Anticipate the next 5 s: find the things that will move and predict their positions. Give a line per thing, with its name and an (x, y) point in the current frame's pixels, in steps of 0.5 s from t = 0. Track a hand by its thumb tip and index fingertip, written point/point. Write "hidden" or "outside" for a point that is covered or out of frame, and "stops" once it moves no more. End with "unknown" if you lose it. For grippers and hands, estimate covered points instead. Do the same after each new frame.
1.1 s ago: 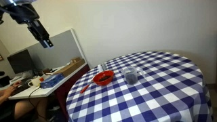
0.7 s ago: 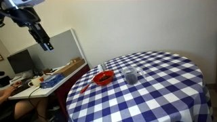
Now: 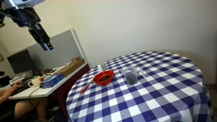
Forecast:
hand on the left: (16, 88)/(21, 85) (16, 87)/(21, 83) (16, 87)/(20, 84) (17, 87)/(22, 85) (16, 88)/(19, 87) (14, 89)/(17, 88) stops

